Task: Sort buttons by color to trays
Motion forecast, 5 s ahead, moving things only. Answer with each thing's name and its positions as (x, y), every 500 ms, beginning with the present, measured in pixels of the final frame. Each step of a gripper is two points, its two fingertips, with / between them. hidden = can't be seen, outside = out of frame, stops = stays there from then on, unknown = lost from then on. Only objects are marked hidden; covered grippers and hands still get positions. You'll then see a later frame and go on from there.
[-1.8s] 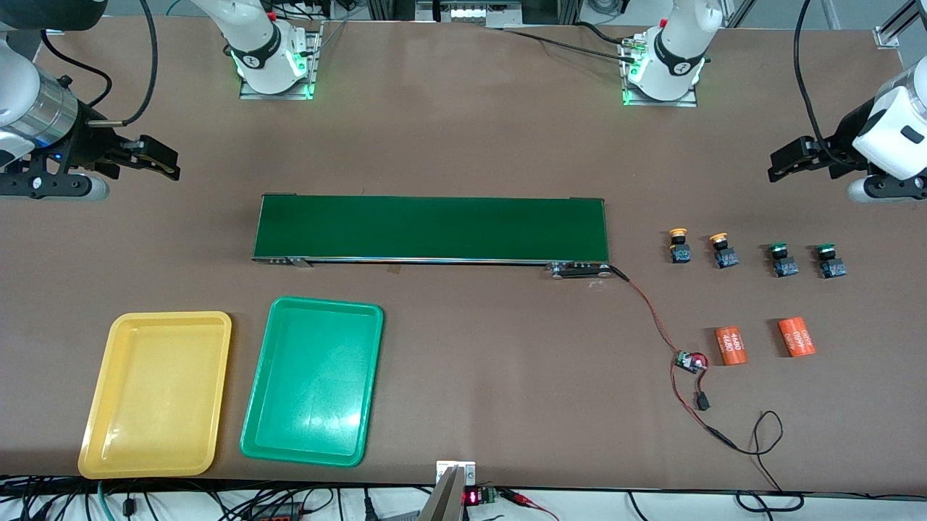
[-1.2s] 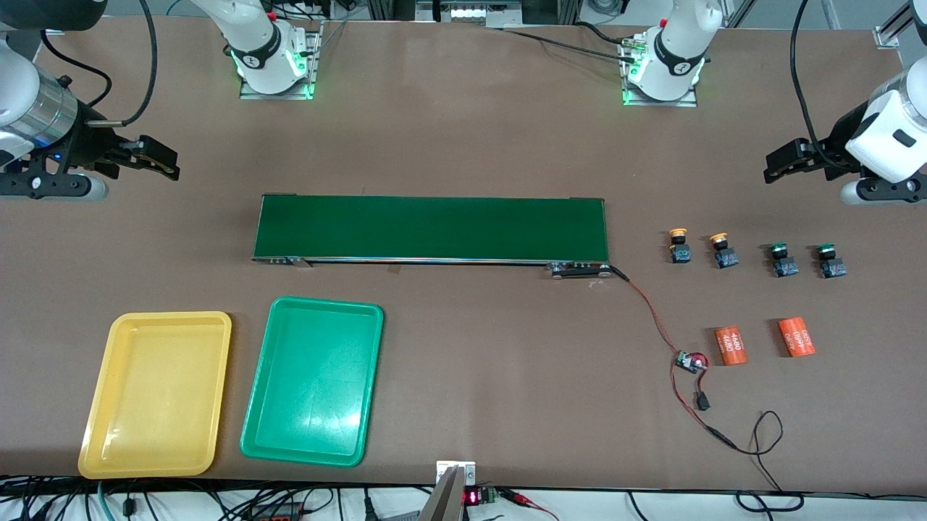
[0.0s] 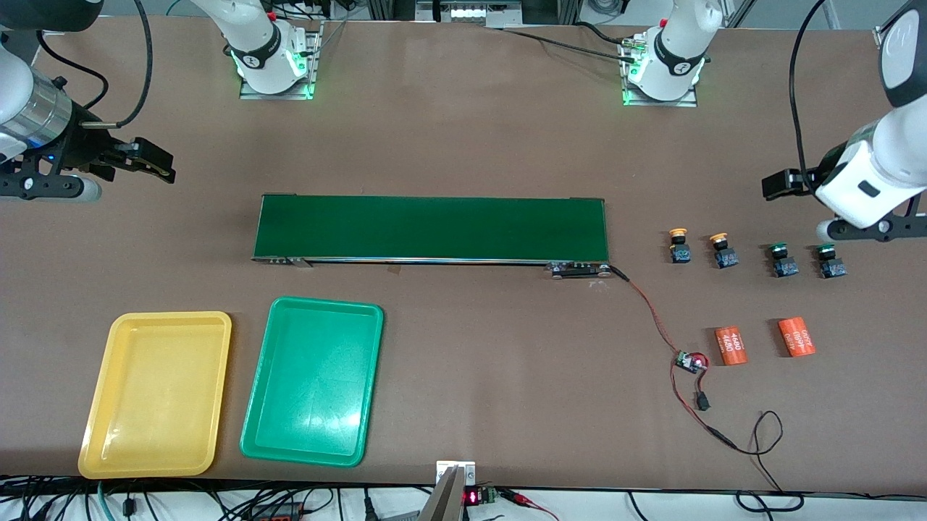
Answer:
orange cylinder: (731, 346) (731, 346) (731, 346) (731, 346) (731, 346) (731, 348) (725, 340) (688, 302) (617, 243) (598, 237) (579, 231)
robot's left gripper: (768, 196)/(827, 193) (779, 240)/(828, 233) (741, 316)/(785, 310) (727, 339)/(769, 334) (710, 344)/(748, 339) (711, 338)/(735, 335) (717, 336)/(738, 332) (667, 294)/(687, 285) (604, 252)/(617, 236) (578, 241)/(586, 221) (560, 239)/(566, 219)

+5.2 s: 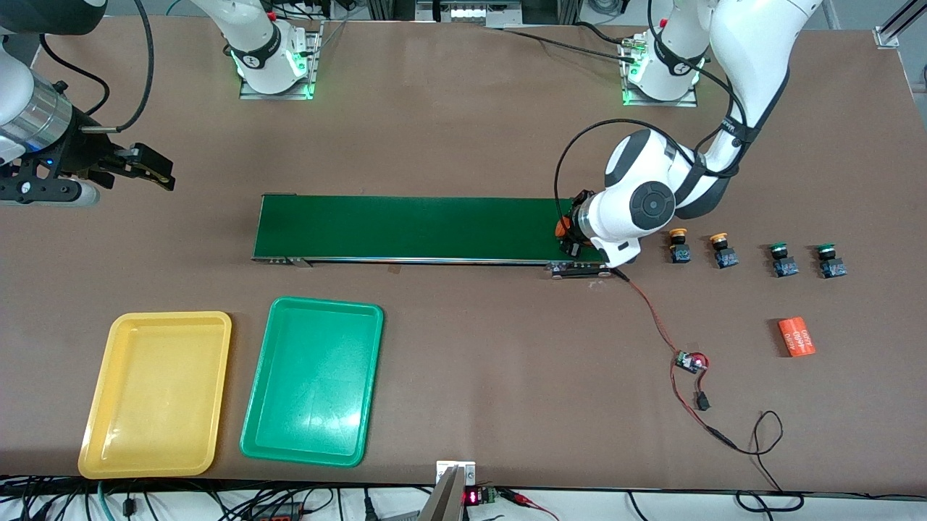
orange cylinder: (572, 229) (566, 228) (559, 228) (553, 227) (545, 227) (537, 227) (528, 227) (519, 227) (510, 227) (500, 226) (491, 226)
yellow push button: (679, 246) hidden hidden hidden (679, 246) (679, 246) (679, 246) (675, 247) (646, 240) (593, 225) (570, 221)
robot's left gripper: (559, 238)/(565, 219) (560, 243)/(568, 210) (570, 247)/(593, 216) (618, 255)/(656, 241) (665, 253)/(706, 252) (668, 254)/(703, 255) (662, 251)/(689, 252) (672, 254)/(688, 255) (631, 246)/(649, 247) (576, 227)/(593, 228) (564, 226)/(583, 227)

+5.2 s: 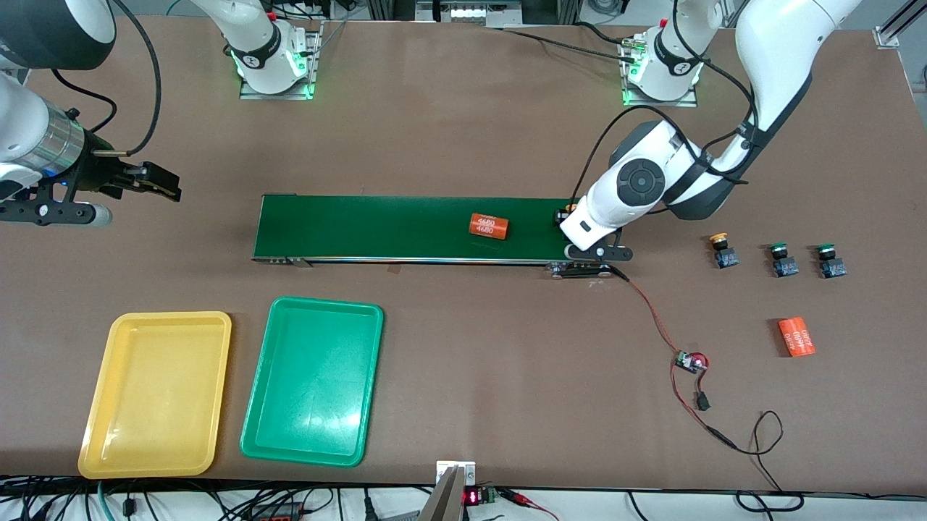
orange cylinder: (488, 226) (479, 226) (470, 226) (462, 226) (453, 226) (445, 226) (436, 226) (426, 225) (417, 224) (408, 224) (399, 224)
yellow push button: (568, 221) (565, 221) (556, 221) (547, 221) (538, 221) (530, 221) (520, 221) (511, 221) (502, 221) (494, 221) (484, 221)
yellow push button: (723, 250) (723, 250) (723, 250) (723, 250) (723, 250) (723, 250) (727, 250) (655, 242) (582, 234) (567, 234) (573, 229)
robot's left gripper: (562, 226)/(590, 227) (614, 239)/(657, 239) (705, 263)/(750, 260) (731, 271)/(769, 267) (717, 269)/(748, 264) (714, 261)/(732, 257) (718, 261)/(733, 258) (685, 264)/(704, 264) (589, 238)/(607, 238) (572, 237)/(590, 237) (574, 250)/(615, 246)
robot's right gripper: (122, 194)/(176, 197) (127, 194)/(181, 196) (139, 194)/(193, 195) (140, 194)/(194, 195) (143, 184)/(197, 184) (177, 151)/(229, 151) (224, 159)/(272, 158) (279, 172)/(323, 174) (296, 177)/(340, 178) stops

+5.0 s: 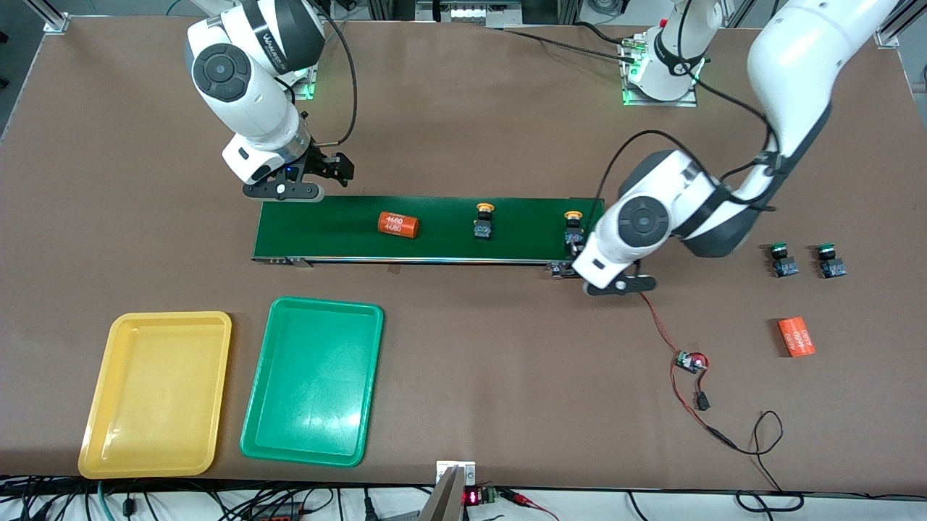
orange cylinder: (398, 224) (389, 224) (379, 224) (369, 224) (360, 224) (351, 224) (342, 223) (333, 223) (324, 223) (315, 223) (306, 223)
orange cylinder: (797, 337) (797, 337) (797, 337) (797, 337) (797, 337) (796, 337) (796, 334) (774, 316) (695, 279) (633, 248) (590, 230)
yellow push button: (484, 221) (474, 221) (464, 221) (455, 221) (445, 221) (437, 221) (428, 221) (419, 221) (408, 221) (399, 221) (391, 220)
yellow push button: (574, 229) (564, 229) (554, 229) (545, 229) (535, 229) (526, 229) (518, 229) (508, 228) (498, 227) (489, 227) (481, 227)
robot's left gripper: (578, 252)/(619, 248) (630, 264)/(676, 254) (723, 286)/(775, 283) (802, 351)/(853, 347) (799, 371)/(842, 365) (782, 356)/(822, 350) (785, 343)/(807, 339) (774, 330)/(796, 325) (687, 294)/(706, 281) (622, 256)/(637, 239) (589, 244)/(599, 225)
robot's right gripper: (299, 182)/(343, 184) (301, 183)/(344, 185) (303, 185)/(345, 188) (303, 186)/(346, 188) (298, 173)/(340, 176) (302, 167)/(345, 170) (309, 175)/(350, 178) (324, 191)/(365, 193) (331, 202)/(371, 203) (343, 211)/(382, 211) (345, 218)/(384, 218)

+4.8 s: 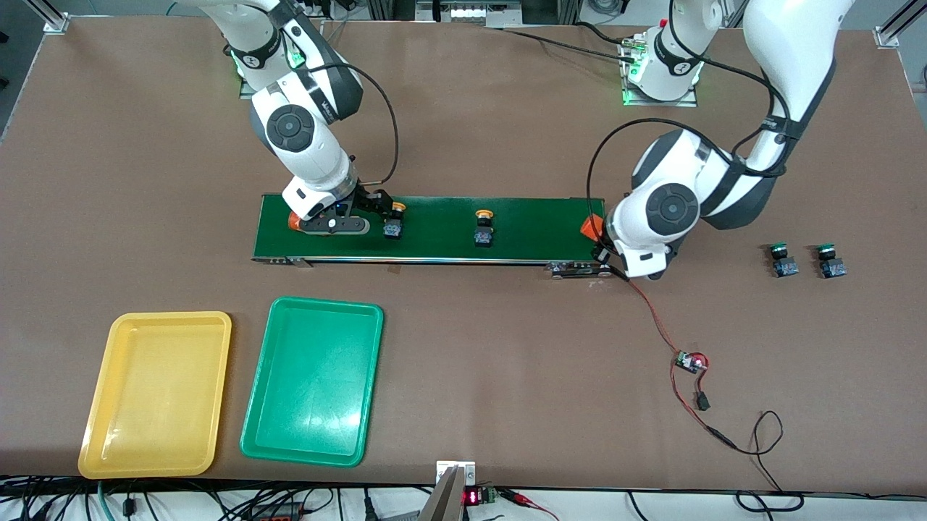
orange cylinder: (309, 223) (300, 222) (291, 221) (283, 221) (275, 222) (267, 222) (258, 223) (237, 223) (231, 221) stops
orange cylinder: (597, 230) (578, 231) (564, 231) (559, 229) (552, 226) (544, 226) (536, 226) (527, 226) (518, 225) (509, 225) (499, 224)
yellow push button: (394, 220) (385, 220) (376, 220) (368, 220) (338, 231) (269, 261) (204, 291) (163, 327) (160, 338) (163, 345) (165, 350)
yellow push button: (484, 227) (475, 227) (466, 227) (458, 227) (450, 227) (442, 227) (434, 227) (425, 227) (416, 227) (407, 227) (398, 227)
robot's left gripper: (597, 245)/(609, 226) (572, 245)/(579, 226) (565, 245)/(571, 226) (563, 252)/(575, 216) (587, 258)/(605, 222) (648, 273)/(674, 242) (716, 278)/(751, 254) (785, 278)/(827, 267) (786, 273)/(821, 268) (777, 275)/(809, 271) (770, 271)/(801, 266)
robot's right gripper: (343, 216)/(382, 216) (346, 219)/(385, 220) (348, 222)/(386, 223) (352, 227)/(383, 227) (343, 240)/(360, 241) (268, 276)/(287, 277) (197, 303)/(215, 301) (149, 339)/(168, 336) (150, 359)/(169, 356) (149, 362)/(175, 358) (133, 351)/(178, 346)

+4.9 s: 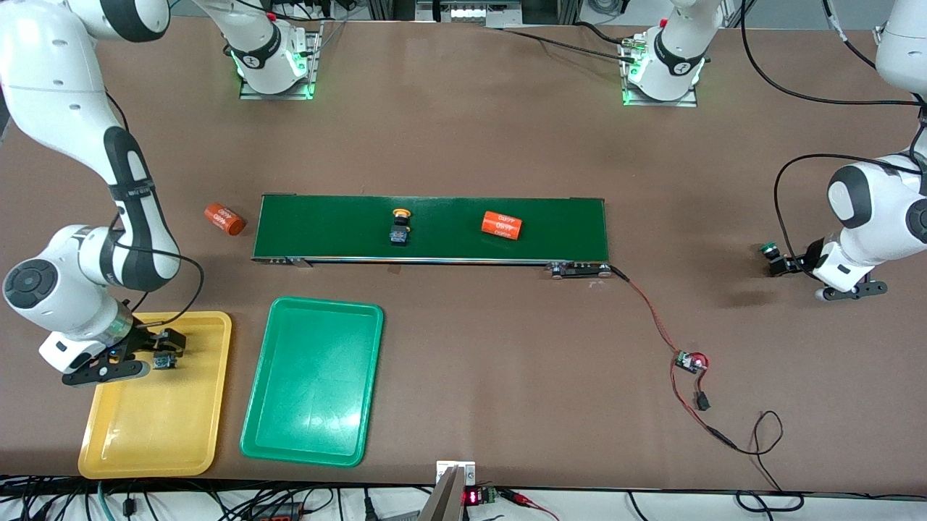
orange cylinder: (501, 224) (492, 224) (483, 224) (474, 224) (465, 224) (456, 224) (447, 224) (438, 224) (429, 224) (419, 224) (413, 224)
yellow push button: (400, 227) (390, 227) (381, 226) (373, 226) (364, 226) (354, 226) (345, 225) (336, 225) (318, 229) (255, 261) (214, 281)
green push button: (776, 259) (780, 258) (782, 259) (734, 260) (645, 244) (575, 230) (559, 227) (555, 227) (549, 227) (538, 226) (532, 226)
robot's left gripper: (772, 273)/(804, 269) (768, 269)/(797, 264) (774, 269)/(789, 266) (737, 274)/(754, 270) (630, 258)/(648, 256) (567, 238)/(584, 239) (555, 234)/(572, 235) (572, 238)/(613, 238) (686, 259)/(731, 262) (798, 272)/(845, 274) (836, 283)/(881, 284)
robot's right gripper: (133, 359)/(178, 353) (137, 309)/(183, 308) (204, 253)/(248, 256) (273, 222)/(316, 226) (299, 218)/(340, 220) (311, 222)/(351, 223) (314, 225)/(354, 225) (321, 230)/(350, 229) (320, 234)/(337, 234) (290, 262)/(310, 262) (182, 310)/(203, 307)

